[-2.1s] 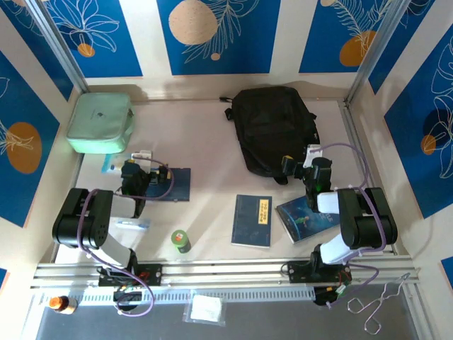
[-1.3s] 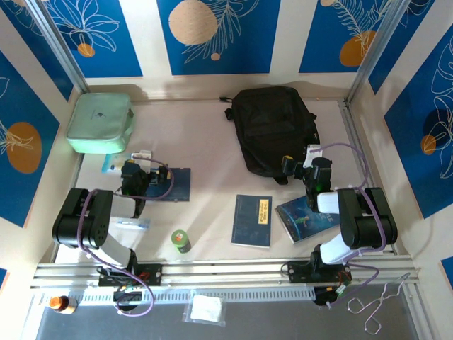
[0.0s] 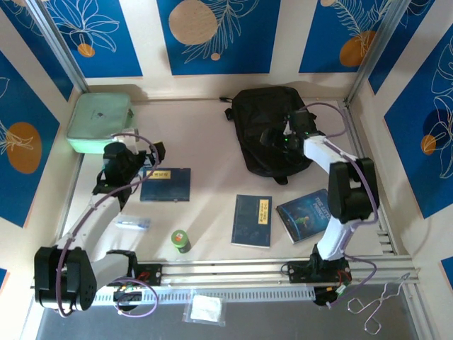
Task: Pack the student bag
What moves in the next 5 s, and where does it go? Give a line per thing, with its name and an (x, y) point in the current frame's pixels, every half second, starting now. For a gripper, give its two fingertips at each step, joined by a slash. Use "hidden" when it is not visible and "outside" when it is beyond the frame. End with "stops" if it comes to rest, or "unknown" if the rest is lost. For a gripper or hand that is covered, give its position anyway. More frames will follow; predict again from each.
black backpack: (274, 132) (261, 135) (241, 142) (241, 142) (241, 141) (236, 137) stops
robot's left gripper: (134, 146)/(158, 143) (146, 149)/(168, 147) (172, 152)/(191, 150) (215, 171)/(232, 169) (215, 174)/(230, 171) (208, 165)/(224, 163) (224, 163)/(233, 161) (229, 165)/(235, 163) (235, 166)/(242, 164) (240, 166)/(245, 164) (243, 165)/(244, 165)
robot's right gripper: (265, 141)/(284, 149) (229, 145)/(247, 151) (207, 144)/(224, 149) (262, 150)/(275, 159) (267, 162)/(272, 166) (257, 162)/(260, 164) stops

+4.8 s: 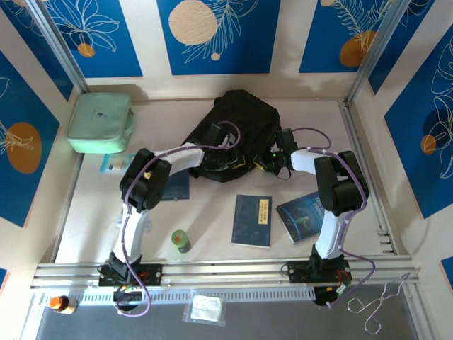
black backpack: (234, 136) (232, 136) (231, 135) (235, 135) (240, 134) (244, 134) (247, 133) (248, 133) (245, 135) (233, 139) (232, 138)
robot's left gripper: (243, 165)/(244, 164) (241, 162)/(241, 162) (239, 162)/(239, 162) (219, 168)/(219, 168) (207, 171)/(207, 171) (239, 164)/(239, 164) (248, 168)/(248, 168) (241, 170)/(241, 170) (212, 170)/(212, 170) (215, 180)/(215, 180) (241, 175)/(241, 175)
robot's right gripper: (256, 163)/(257, 164) (253, 162)/(256, 165) (255, 158)/(256, 158) (258, 158)/(259, 158) (262, 155)/(263, 156) (268, 150)/(275, 161) (259, 163)/(267, 177) (259, 167)/(261, 170) (263, 169)/(264, 171) (259, 166)/(260, 168) (269, 144)/(277, 152)

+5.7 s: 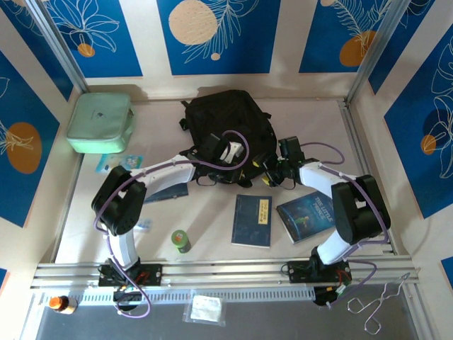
robot's left gripper: (239, 175)/(239, 175) (236, 176)/(236, 176) (220, 175)/(220, 175) (215, 178)/(215, 178) (215, 173)/(215, 173) (209, 176)/(209, 176) (204, 169)/(204, 169) (195, 158)/(195, 158) (194, 152)/(194, 152) (164, 141)/(175, 140) (171, 159)/(191, 154)
robot's right gripper: (256, 164)/(264, 177) (257, 167)/(260, 172) (259, 167)/(260, 168) (259, 168)/(259, 169) (260, 168)/(260, 168) (261, 167)/(261, 168) (263, 166)/(263, 166) (263, 164)/(264, 165) (258, 162)/(259, 163) (245, 160)/(253, 168) (256, 192)/(269, 198)

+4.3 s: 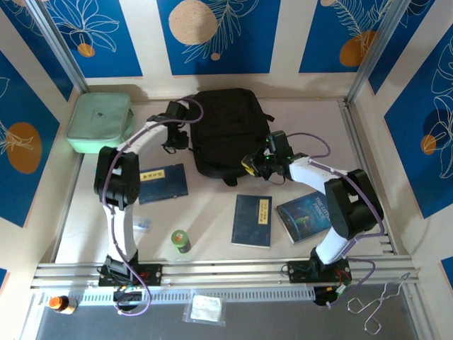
dark blue notebook with yellow label: (252, 220) (252, 220) (251, 214) (251, 209) (250, 207) (250, 207) (250, 207) (252, 206) (254, 204) (253, 198) (246, 169)
robot's left gripper: (176, 145)/(181, 145) (166, 146)/(182, 143) (186, 176)/(207, 172) (215, 191)/(233, 188) (224, 196)/(237, 192) (227, 201)/(235, 197) (229, 202)/(236, 199) (234, 200)/(241, 197) (245, 193)/(250, 191) (244, 193)/(245, 193) (239, 159)/(240, 159)
robot's right gripper: (245, 164)/(248, 167) (255, 166)/(267, 174) (256, 204)/(269, 211) (256, 191)/(266, 197) (260, 185)/(271, 190) (262, 195)/(268, 197) (263, 196)/(268, 198) (266, 196)/(270, 198) (267, 198)/(270, 200) (266, 196)/(270, 199) (257, 167)/(269, 175)

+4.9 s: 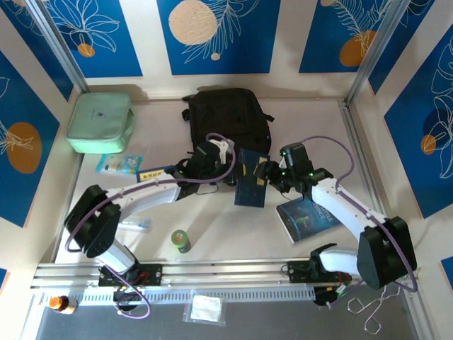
black backpack: (229, 132) (229, 132) (229, 132) (229, 132) (229, 132) (229, 132) (233, 139) (236, 145) stops
dark blue notebook with yellow label: (252, 178) (224, 130) (225, 131) (226, 131) (245, 140) (276, 148) (287, 149) (297, 149) (297, 149) (299, 149) (306, 148)
robot's left gripper: (242, 169)/(243, 169) (212, 126)/(213, 126) (213, 126)/(213, 126) (212, 129)/(213, 129) (212, 143)/(222, 137) (229, 164)/(242, 166) (249, 180)/(260, 186) (245, 181)/(251, 189) (243, 178)/(248, 186) (241, 179)/(245, 189) (242, 171)/(242, 171)
robot's right gripper: (258, 173)/(269, 180) (248, 150)/(256, 163) (240, 144)/(242, 159) (236, 143)/(236, 147) (253, 151)/(254, 152) (281, 158)/(282, 159) (294, 160)/(295, 161) (300, 159)/(301, 160) (301, 159)/(301, 160) (301, 159)/(302, 160) (309, 160)/(309, 161)

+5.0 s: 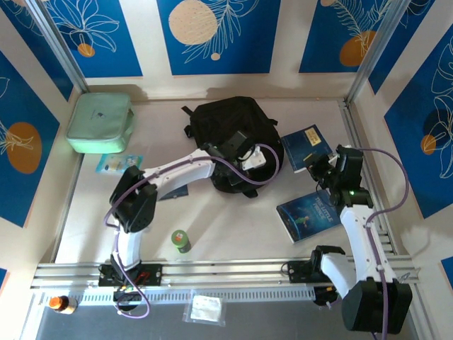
dark blue notebook with yellow label: (306, 148) (319, 156) (292, 158) (265, 161) (251, 151) hidden hidden hidden hidden hidden hidden
blue book with illustrated cover: (311, 215) (311, 215) (311, 215) (311, 215) (311, 215) (311, 215) (311, 215) (311, 215) (311, 215) (311, 215) (306, 204)
robot's left gripper: (242, 171)/(242, 172) (236, 145)/(236, 145) (245, 121)/(246, 122) (247, 134)/(247, 135) (248, 134)/(249, 134) (249, 135)/(250, 135) (247, 133)/(247, 133) (240, 133)/(240, 133) (220, 142)/(231, 149) (209, 144)/(232, 153) (223, 146)/(243, 154)
robot's right gripper: (308, 160)/(309, 161) (317, 167)/(318, 168) (295, 169)/(296, 170) (272, 169)/(272, 170) (260, 155)/(260, 156) (253, 150)/(254, 151) (247, 143)/(250, 150) (256, 145)/(261, 157) (291, 165)/(302, 180) (308, 182)/(320, 201) (303, 175)/(313, 192)

